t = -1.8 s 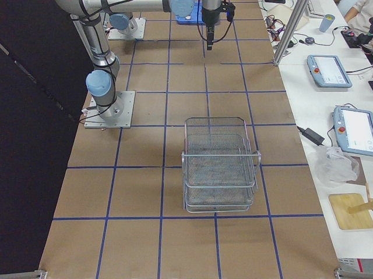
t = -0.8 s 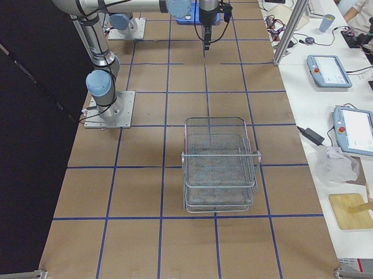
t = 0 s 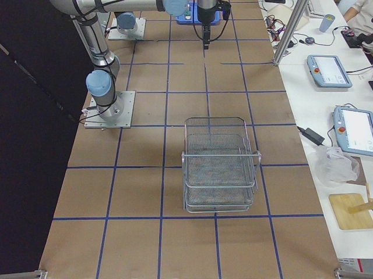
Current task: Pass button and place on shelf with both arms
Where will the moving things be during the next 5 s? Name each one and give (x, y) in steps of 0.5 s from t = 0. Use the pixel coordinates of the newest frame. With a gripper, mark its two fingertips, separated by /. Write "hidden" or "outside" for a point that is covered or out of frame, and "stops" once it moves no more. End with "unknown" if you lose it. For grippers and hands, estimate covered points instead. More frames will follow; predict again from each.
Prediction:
robot's left gripper: outside outside outside outside outside (201, 3)/(212, 1) (202, 7)/(212, 6) (201, 9)/(212, 8) (200, 11)/(211, 9) (201, 11)/(211, 10) (203, 12)/(208, 12)

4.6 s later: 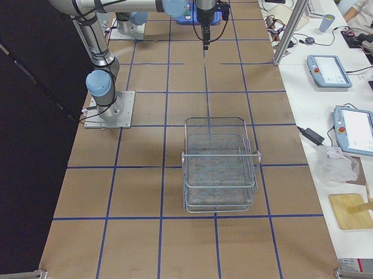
robot's left gripper: (201, 11)/(211, 10) (203, 12)/(208, 12) (203, 10)/(208, 9) (205, 3)/(210, 2) (209, 2)/(215, 2) (208, 11)/(215, 11) (208, 21)/(215, 21) (204, 31)/(211, 31) (202, 33)/(208, 33) (199, 34)/(206, 34) (198, 34)/(205, 34)
robot's right gripper: (204, 38)/(206, 50) (204, 38)/(206, 50) (205, 37)/(206, 49) (205, 35)/(209, 47) (202, 37)/(211, 47) (195, 37)/(209, 45) (187, 39)/(205, 43) (188, 39)/(206, 41) (194, 39)/(211, 39) (194, 37)/(210, 39) (192, 34)/(208, 37)

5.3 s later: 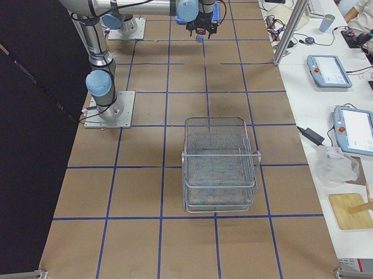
red push button with blue base: (200, 36) (200, 36) (200, 36) (201, 36) (207, 43) (213, 62) (216, 101) (218, 126) (216, 129) (215, 133) (214, 135)
robot's left gripper: (198, 34)/(205, 34) (198, 33)/(205, 33) (198, 33)/(205, 32) (198, 32)/(205, 32) (196, 28)/(211, 27) (207, 23)/(222, 19) (204, 18)/(216, 18) outside/(207, 5) outside outside outside
robot's right gripper: (192, 36)/(208, 38) (193, 37)/(208, 39) (197, 39)/(205, 40) (197, 39)/(205, 40) (200, 41)/(207, 42) (211, 62)/(219, 63) (215, 104)/(224, 105) (212, 135)/(221, 136) (204, 132)/(221, 136) (202, 100)/(220, 107) (197, 59)/(211, 69)

